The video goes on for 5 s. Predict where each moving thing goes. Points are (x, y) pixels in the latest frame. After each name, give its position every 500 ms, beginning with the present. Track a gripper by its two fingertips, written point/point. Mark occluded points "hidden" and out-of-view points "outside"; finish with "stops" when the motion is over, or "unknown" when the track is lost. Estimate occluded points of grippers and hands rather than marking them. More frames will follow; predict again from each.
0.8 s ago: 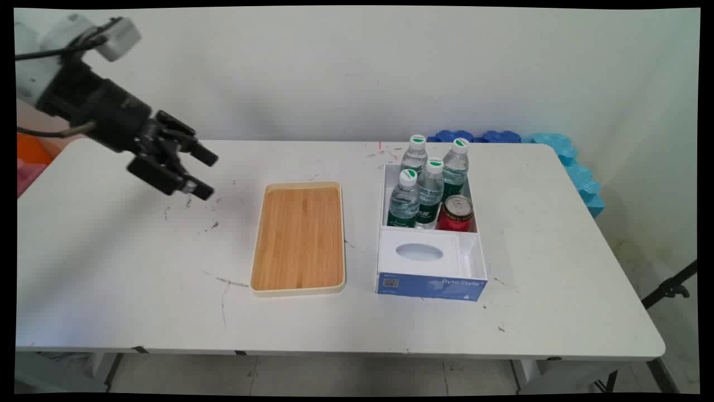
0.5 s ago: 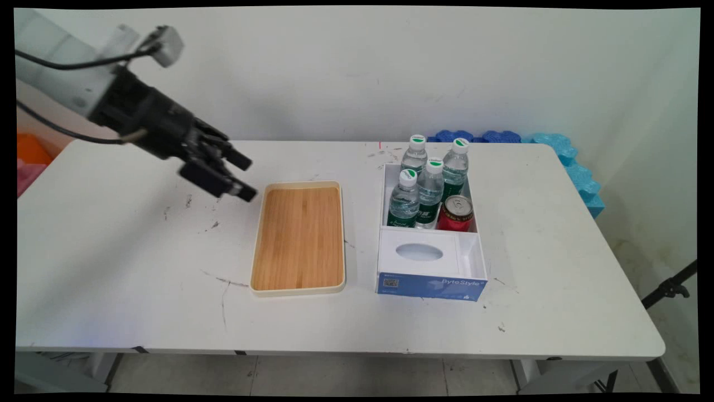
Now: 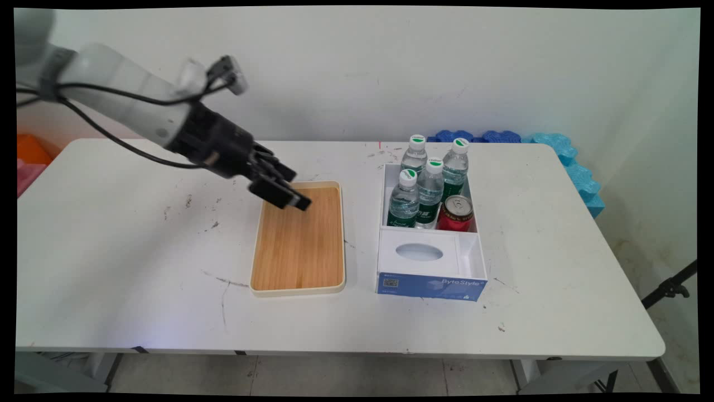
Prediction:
green-labeled water bottle: (403, 209) (403, 209) (403, 209) (403, 209) (404, 208) (406, 207) (410, 201) (414, 196) (414, 192) (386, 202) (358, 211)
black robot gripper: (308, 204)/(295, 175) (356, 209)/(337, 177) (376, 212)/(358, 181) (394, 215)/(376, 184) (406, 214)/(391, 187) (413, 209)/(402, 190) (418, 204)/(407, 186) (422, 200)/(411, 181) (422, 197)/(411, 179) (392, 207)/(383, 187) (361, 217)/(354, 195)

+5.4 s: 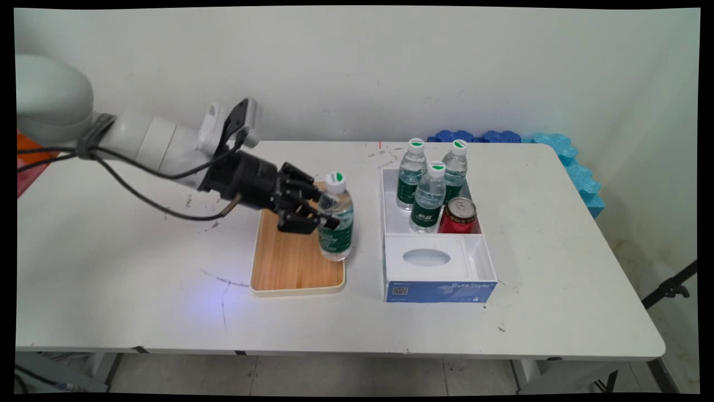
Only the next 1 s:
green-labeled water bottle: (336, 219) (331, 226) (326, 232)
black robot gripper: (337, 224)/(331, 201) (332, 231)/(327, 207) (327, 238)/(322, 213)

